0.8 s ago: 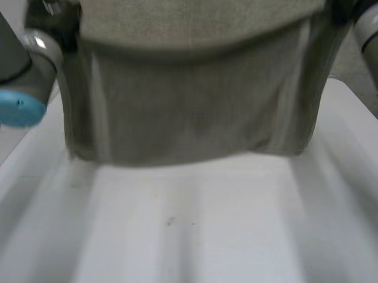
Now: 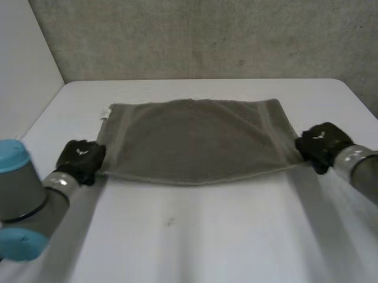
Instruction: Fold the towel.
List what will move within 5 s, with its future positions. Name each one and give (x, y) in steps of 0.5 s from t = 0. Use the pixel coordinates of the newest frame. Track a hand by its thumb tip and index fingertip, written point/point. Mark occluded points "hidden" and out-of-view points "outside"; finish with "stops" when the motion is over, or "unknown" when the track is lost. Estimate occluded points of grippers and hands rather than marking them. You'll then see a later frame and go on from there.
gray towel: (198, 141) (200, 148) (202, 155) (204, 160) (204, 159) (205, 162) (207, 166) (205, 171) (200, 175) (194, 175) (193, 174)
left robot hand: (96, 174)/(103, 152) (103, 164)/(112, 134) (111, 155)/(121, 116) (115, 151)/(128, 105) (110, 172)/(123, 122) (111, 174)/(123, 120) (116, 163)/(126, 106) (128, 159)/(139, 100) (145, 159)/(159, 99) (145, 144)/(150, 80) (172, 180)/(174, 126)
right robot hand: (312, 166)/(298, 146) (314, 157)/(299, 128) (316, 147)/(300, 109) (318, 145)/(301, 103) (316, 170)/(304, 145) (275, 184)/(261, 164) (207, 192)/(189, 168) (191, 186)/(171, 159) (208, 170)/(190, 141) (219, 171)/(198, 122) (235, 173)/(219, 123)

